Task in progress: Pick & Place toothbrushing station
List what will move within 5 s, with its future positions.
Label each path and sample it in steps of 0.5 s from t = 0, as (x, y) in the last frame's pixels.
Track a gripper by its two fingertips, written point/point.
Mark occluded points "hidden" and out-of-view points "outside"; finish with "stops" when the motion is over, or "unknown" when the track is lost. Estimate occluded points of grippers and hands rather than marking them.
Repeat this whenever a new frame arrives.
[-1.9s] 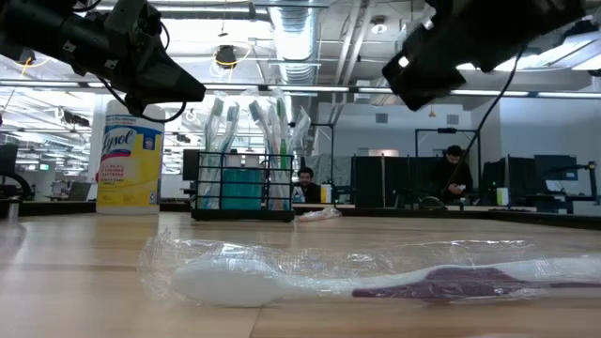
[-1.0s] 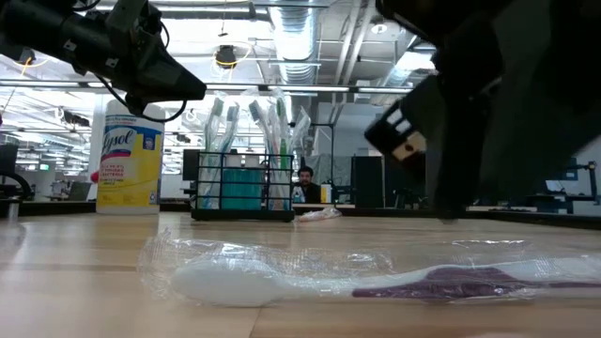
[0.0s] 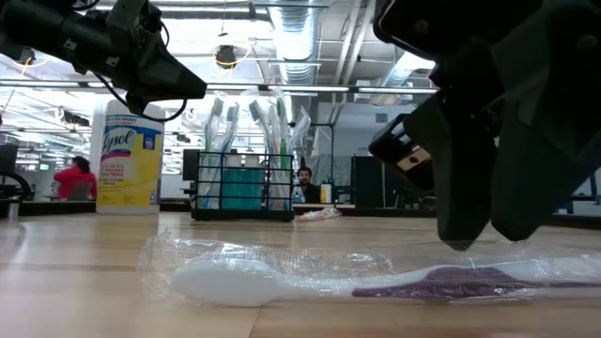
wrapped purple and white toothbrush: (404, 280) (406, 276) (386, 275) (373, 233) (349, 136) (343, 69) (339, 52) (329, 29) (321, 24) (313, 13) (310, 12)
robot's left gripper: (206, 95)/(207, 89) (206, 95)/(207, 89) (206, 94)/(207, 88) (206, 94)/(207, 88) (206, 93)/(207, 88) (207, 90)/(208, 85) (209, 87)/(210, 81) (213, 72)/(214, 65) (232, 39)/(231, 31) (240, 12)/(238, 2) (272, 6)/outside
robot's right gripper: (502, 233)/(459, 242) (509, 246)/(466, 254) (464, 271)/(430, 276) (433, 250)/(430, 251) (368, 127)/(368, 127) (357, 73)/(357, 73) (352, 55)/(352, 55) (337, 29)/(337, 29) (323, 22)/(323, 22) (315, 8)/(315, 8) (313, 7)/(313, 7)

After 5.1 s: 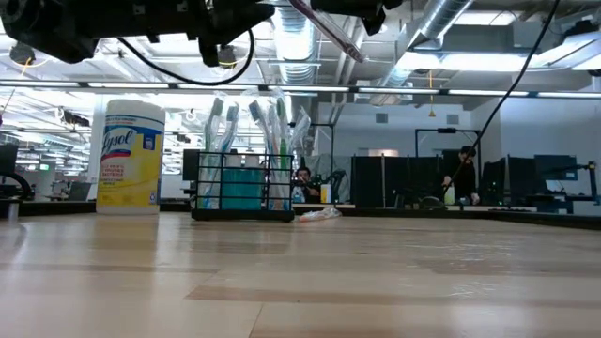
wrapped purple and white toothbrush: (310, 11) (310, 11) (309, 11) (308, 11) (307, 14) (306, 27) (284, 47) (255, 68) (227, 89) (223, 91) (218, 90)
robot's left gripper: (275, 7)/outside outside outside outside outside outside (271, 24)/(271, 23) (242, 49)/(242, 49) (232, 66)/(232, 65) (231, 64)/(231, 64) (225, 71)/(225, 71)
robot's right gripper: (313, 7)/(313, 7) (311, 5)/(311, 5) (309, 2)/(309, 2) (310, 5)/(310, 5) (310, 9)/(310, 9) (313, 23)/(314, 31) (318, 34)/(319, 44) (321, 39)/(322, 48) stops

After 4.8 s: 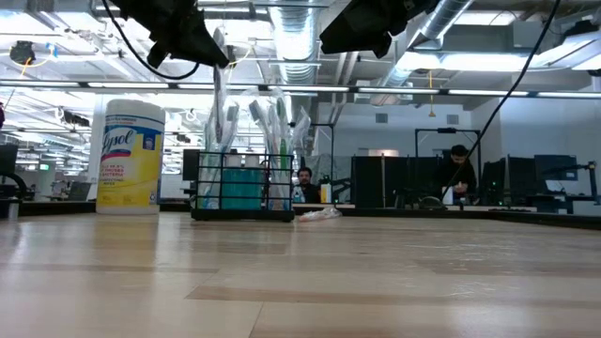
wrapped purple and white toothbrush: (220, 87) (215, 95) (214, 97) (211, 112) (208, 127) (206, 141) (208, 153) stops
robot's left gripper: (227, 66)/(228, 65) (223, 76)/(224, 76) (222, 78)/(223, 78) (218, 95)/(218, 94) (216, 108)/(217, 107) (211, 124)/(212, 123) (214, 136)/(215, 136) (219, 139)/(222, 138) (219, 128)/(224, 125) (217, 102)/(221, 98) (216, 98)/(221, 93)
robot's right gripper: (322, 41)/(323, 50) (322, 42)/(323, 51) (324, 45)/(325, 53) (324, 45)/(325, 53) (324, 45)/(325, 53) (324, 45)/(325, 53) (324, 45)/(325, 53) (328, 51)/(329, 59) (329, 54)/(329, 62) (328, 67)/(331, 74) (331, 73)/(334, 80)

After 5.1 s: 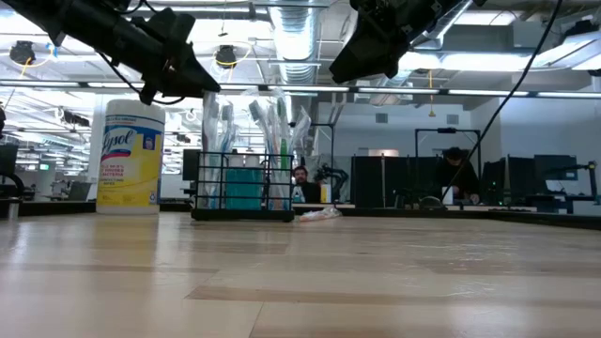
robot's left gripper: (216, 96)/(221, 91) (211, 95)/(223, 84) (211, 81)/(221, 65) (211, 60)/(216, 46) stops
robot's right gripper: (331, 73)/(334, 80) (331, 73)/(334, 80) (333, 81)/(337, 88) (333, 93)/(338, 101) (337, 106)/(343, 114) (323, 163)/(330, 171) (325, 195)/(333, 203) (325, 193)/(333, 201) (325, 203)/(335, 209) stops

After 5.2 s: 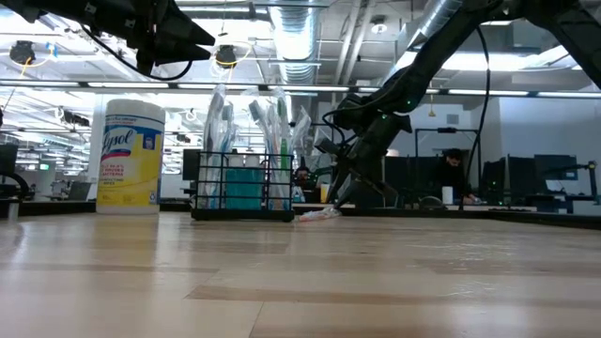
robot's right gripper: (326, 202)/(332, 206) (326, 202)/(332, 206) (327, 204)/(333, 209) (325, 207)/(332, 211) (325, 209)/(332, 213) (329, 210)/(335, 213) (318, 202)/(325, 206) (317, 203)/(324, 207) (317, 205)/(324, 208) (324, 210)/(324, 210) (338, 191)/(338, 191)

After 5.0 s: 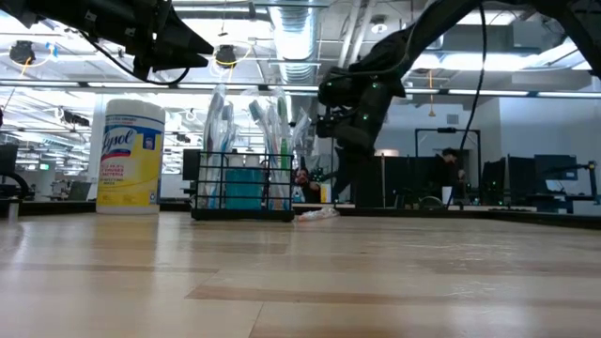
wrapped orange and white toothbrush: (317, 215) (317, 215) (317, 215) (317, 215) (317, 215) (326, 215) (340, 204) (347, 176) (356, 147) (352, 102) (334, 54)
robot's left gripper: (209, 63)/(214, 52) (209, 62)/(214, 52) (210, 61)/(214, 51) (210, 61)/(215, 52) (210, 62)/(215, 52) (210, 64)/(216, 55) (210, 64)/(216, 55) (210, 64)/(216, 56) (210, 63)/(216, 54) (214, 56)/(218, 44) (221, 31)/(221, 10)
robot's right gripper: (336, 191)/(336, 191) (317, 184)/(317, 184) (316, 198)/(315, 197) (315, 212)/(303, 206) (314, 226)/(303, 219) (312, 229)/(310, 228) (312, 214)/(312, 214) (311, 173)/(311, 173) (324, 142)/(324, 142) (322, 96)/(322, 96) (303, 39)/(303, 39)

